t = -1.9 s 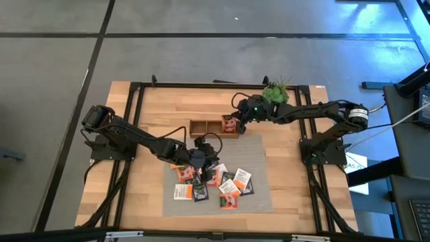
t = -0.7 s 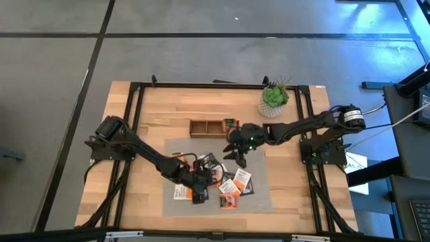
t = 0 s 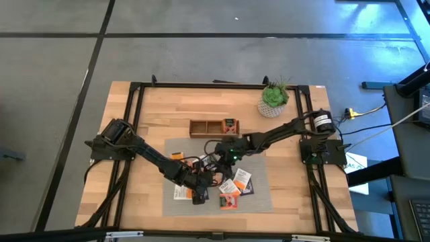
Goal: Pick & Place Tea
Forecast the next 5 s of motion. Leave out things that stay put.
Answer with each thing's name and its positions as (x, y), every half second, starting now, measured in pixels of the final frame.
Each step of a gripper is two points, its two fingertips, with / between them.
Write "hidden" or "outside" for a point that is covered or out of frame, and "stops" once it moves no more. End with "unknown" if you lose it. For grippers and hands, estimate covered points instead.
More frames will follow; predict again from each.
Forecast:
red tea packet: (214, 178) (214, 178) (215, 178) (217, 168) (220, 141) (225, 131) (230, 126) stops
robot's left gripper: (209, 186)/(209, 186) (210, 185)/(210, 185) (210, 185)/(210, 185) (210, 184)/(210, 184) (213, 171)/(213, 171) (213, 165)/(213, 165) (213, 165)/(213, 165) (211, 164)/(211, 165) (209, 163)/(209, 163) (205, 167)/(205, 167) (205, 167)/(205, 168)
robot's right gripper: (214, 172)/(215, 167) (215, 175)/(216, 170) (216, 174)/(216, 172) (216, 173)/(216, 173) (223, 140)/(223, 140) (237, 121)/(237, 121) (237, 122)/(237, 122) (235, 122)/(235, 120) (227, 136)/(229, 132) (221, 155)/(223, 151) (218, 163)/(221, 160)

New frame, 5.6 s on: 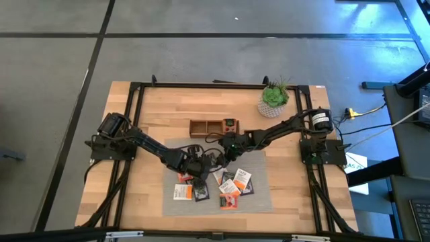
dark purple tea packet: (212, 160) (212, 160) (212, 159) (209, 144) (215, 127) (216, 124) (215, 123) (215, 122) (215, 123) hidden (215, 123)
robot's left gripper: (206, 167)/(206, 167) (206, 167)/(206, 167) (206, 166)/(206, 166) (207, 160)/(207, 160) (205, 158)/(205, 158) (205, 158)/(205, 159) (205, 158)/(205, 159) (205, 158)/(205, 159) (205, 163)/(205, 163) (211, 174)/(211, 175) (230, 183)/(230, 184)
robot's right gripper: (216, 165)/(219, 162) (216, 164)/(218, 163) (217, 164)/(217, 163) (215, 145)/(215, 145) (223, 121)/(223, 121) (224, 122)/(224, 121) (222, 118)/(222, 118) (222, 119)/(222, 118) (218, 132)/(219, 129) (222, 153)/(222, 149) (239, 168)/(240, 165)

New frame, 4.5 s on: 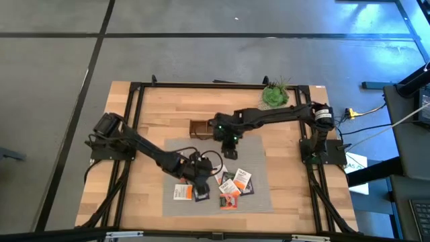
white and orange tea packet: (242, 179) (242, 179) (243, 179) (243, 179) (242, 179) (242, 179) (241, 178) (240, 175) (231, 148) (210, 127) (200, 118)
robot's left gripper: (211, 174)/(211, 175) (230, 183)/(230, 184) (238, 183)/(238, 183) (236, 184)/(236, 184) (235, 183)/(235, 184) (235, 183)/(235, 183) (235, 183)/(235, 183) (235, 180)/(235, 181) (222, 164)/(222, 165) (199, 147)/(199, 147) (190, 147)/(190, 147)
robot's right gripper: (222, 153)/(222, 149) (239, 168)/(240, 165) (247, 171)/(247, 169) (244, 174)/(245, 171) (244, 178)/(247, 172) (245, 180)/(246, 176) (246, 176)/(246, 175) (245, 173)/(245, 173) (240, 149)/(240, 149) (214, 116)/(214, 116) (204, 116)/(204, 116)

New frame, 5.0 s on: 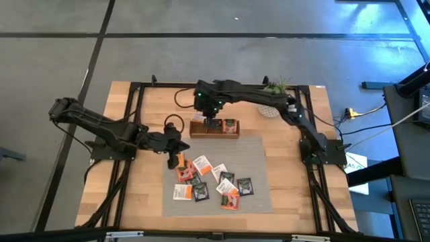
robot's left gripper: (190, 147)/(190, 147) (189, 147)/(189, 147) (189, 145)/(189, 145) (189, 148)/(189, 148) (196, 164)/(196, 165) (200, 169)/(200, 169) (214, 180)/(214, 180) (223, 193)/(223, 193) (225, 194)/(225, 195) (223, 193)/(223, 193) (220, 194)/(220, 195)
robot's right gripper: (204, 116)/(204, 116) (206, 116)/(206, 116) (203, 115)/(203, 114) (204, 117)/(204, 115) (206, 132)/(206, 131) (212, 150)/(212, 149) (222, 160)/(222, 158) (232, 181)/(232, 180) (230, 183)/(229, 182) (229, 188)/(228, 184) (228, 188)/(226, 180)

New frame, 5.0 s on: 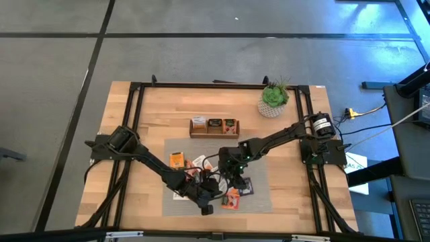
white and orange tea packet: (227, 188) (229, 186) (229, 186) (233, 187) (233, 187) (233, 187) (233, 188) (233, 188) (232, 185) (225, 157) (214, 138)
robot's left gripper: (220, 194)/(220, 195) (221, 193)/(221, 193) (223, 189)/(223, 190) (226, 189)/(226, 189) (225, 188)/(225, 189) (225, 188)/(225, 188) (225, 188)/(225, 188) (225, 188)/(225, 188) (224, 185)/(224, 185) (217, 171)/(218, 172) (199, 156)/(199, 156)
robot's right gripper: (228, 188)/(226, 180) (229, 187)/(227, 179) (230, 185)/(229, 177) (233, 182)/(232, 174) (234, 183)/(234, 175) (235, 184)/(234, 176) (233, 186)/(232, 179) (231, 182)/(231, 180) (231, 179)/(231, 179) (226, 156)/(226, 155) (215, 130)/(215, 129)

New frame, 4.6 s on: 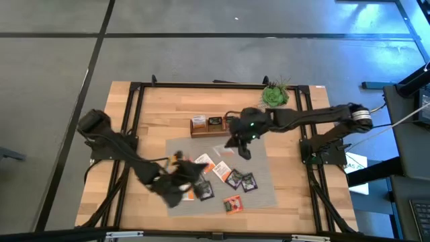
white and orange tea packet: (224, 150) (211, 134) (199, 119) (199, 119) (199, 120) (200, 121) stops
robot's left gripper: (208, 164)/(209, 164) (198, 153)/(198, 153) (185, 137)/(185, 137) (184, 136)/(184, 137) (184, 137)/(184, 138) (184, 138)/(185, 139) (184, 138)/(184, 139) (184, 138)/(184, 139) (207, 153)/(207, 154) (233, 173)/(233, 173) (235, 185)/(235, 185)
robot's right gripper: (225, 148)/(225, 147) (212, 126)/(212, 126) (201, 115)/(201, 115) (202, 113)/(202, 112) (202, 114)/(202, 113) (201, 115)/(202, 114) (202, 115)/(202, 114) (201, 114)/(203, 110) (227, 143)/(226, 138) (244, 168)/(244, 164) (242, 170)/(242, 165)

